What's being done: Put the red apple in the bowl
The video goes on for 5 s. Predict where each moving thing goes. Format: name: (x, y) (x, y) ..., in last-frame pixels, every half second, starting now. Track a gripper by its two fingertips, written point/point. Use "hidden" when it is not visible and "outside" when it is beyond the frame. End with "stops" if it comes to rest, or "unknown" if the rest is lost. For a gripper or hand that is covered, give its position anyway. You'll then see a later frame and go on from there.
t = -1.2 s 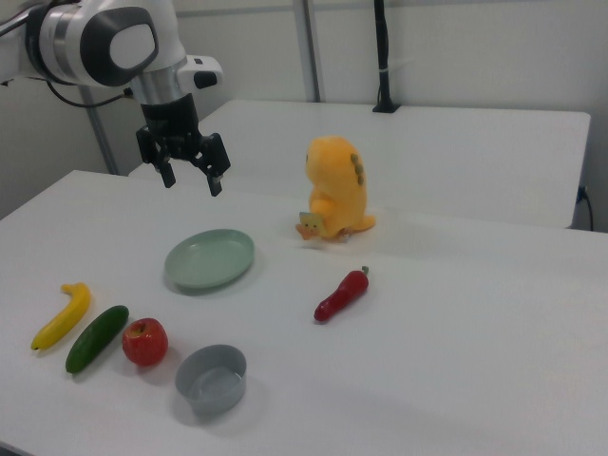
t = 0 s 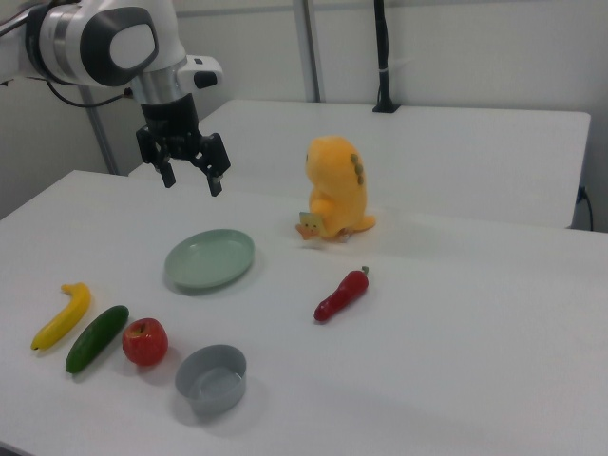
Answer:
gripper: (217, 194)/(174, 186) (217, 194)/(174, 186) (217, 194)/(174, 186) (217, 194)/(174, 186) (217, 194)/(174, 186) (217, 194)/(174, 186) (217, 195)/(175, 188) (216, 198)/(173, 191) (185, 244)/(134, 239) (156, 298)/(105, 294) (159, 326)/(110, 325)

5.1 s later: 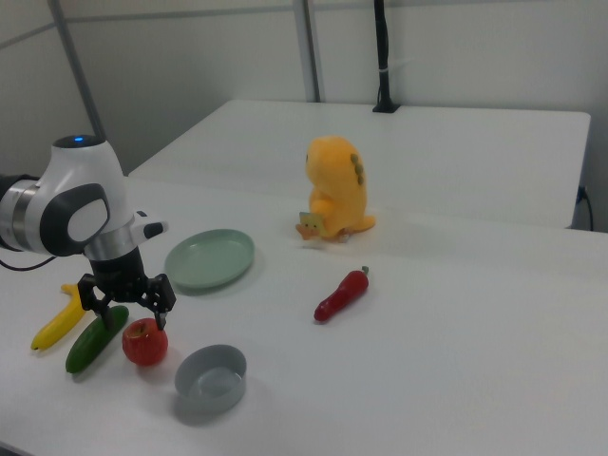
red apple: (144, 342) (142, 342) (140, 342) (140, 333) (149, 296) (181, 294) (202, 308) (209, 343) (214, 369) stops
gripper: (162, 327)/(114, 327) (156, 334)/(109, 335) (157, 337)/(120, 339) (157, 333)/(122, 334) (167, 289)/(131, 287) (199, 273)/(161, 270) (222, 312)/(182, 308) (233, 355)/(195, 352) (233, 368)/(195, 364) (239, 367)/(190, 362) (242, 336)/(194, 330)

